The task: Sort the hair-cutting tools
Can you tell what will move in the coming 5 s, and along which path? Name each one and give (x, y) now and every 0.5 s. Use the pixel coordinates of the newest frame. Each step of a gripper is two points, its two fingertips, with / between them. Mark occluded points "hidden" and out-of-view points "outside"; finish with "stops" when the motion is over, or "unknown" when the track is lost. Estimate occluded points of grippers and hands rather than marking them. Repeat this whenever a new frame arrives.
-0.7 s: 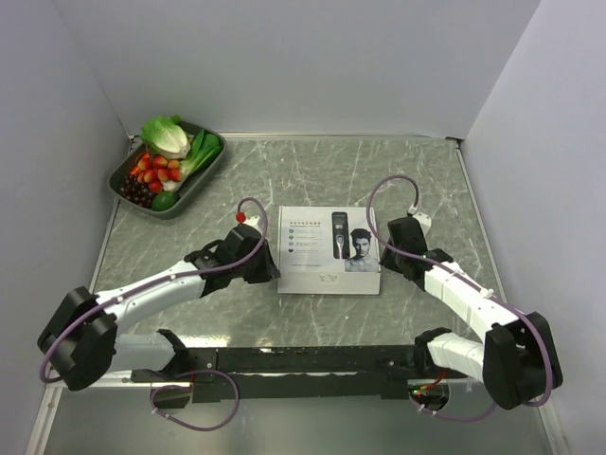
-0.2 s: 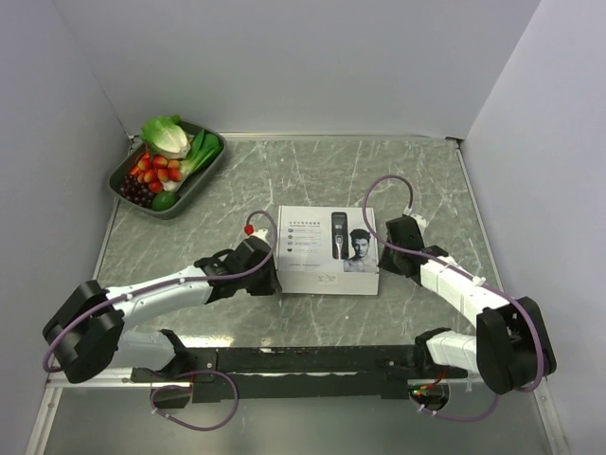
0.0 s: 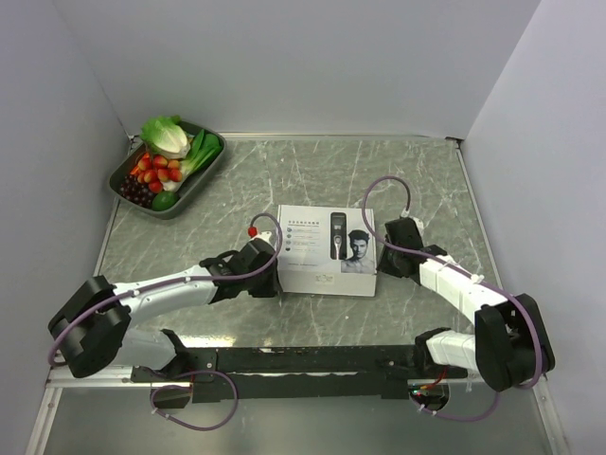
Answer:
robot's left gripper: (279, 291)/(281, 291) (282, 287)/(285, 287) (276, 285)/(280, 284) (277, 285)/(281, 285) (279, 284)/(283, 284) (282, 284)/(286, 283) (284, 284)/(287, 284) (287, 286)/(289, 286) (290, 252)/(294, 252) (291, 208)/(296, 208) (313, 176)/(319, 176)
robot's right gripper: (379, 266)/(384, 268) (371, 273)/(376, 275) (371, 278)/(376, 279) (367, 285)/(371, 287) (365, 290)/(369, 291) (364, 291)/(368, 292) (369, 291)/(373, 293) (361, 293)/(366, 293) (341, 300)/(345, 300) (329, 295)/(332, 295) (310, 290)/(314, 290)

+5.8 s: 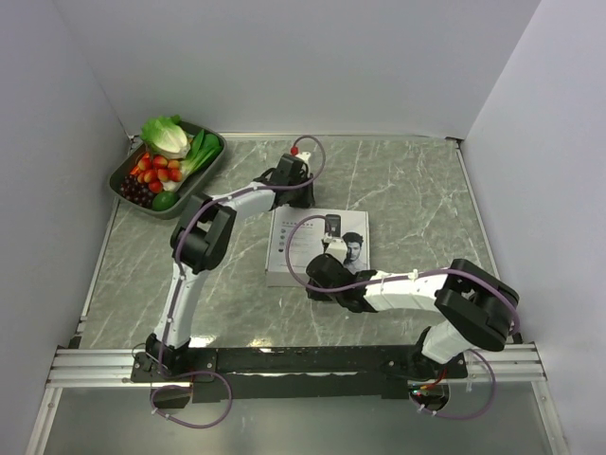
robot's left gripper: (310, 205)/(315, 206) (312, 208)/(315, 208) (319, 211)/(322, 212) (320, 209)/(324, 209) (323, 208)/(323, 208) (312, 212)/(312, 212) (313, 212)/(313, 212) (313, 212)/(313, 212) (285, 231)/(292, 231) (239, 224)/(271, 221) (219, 229)/(250, 224)
robot's right gripper: (309, 287)/(313, 287) (311, 288)/(315, 289) (312, 288)/(316, 289) (312, 287)/(316, 287) (313, 287)/(316, 287) (314, 286)/(316, 287) (318, 285)/(319, 286) (322, 287)/(323, 287) (336, 284)/(351, 284) (330, 247)/(363, 244) (339, 234)/(372, 232)

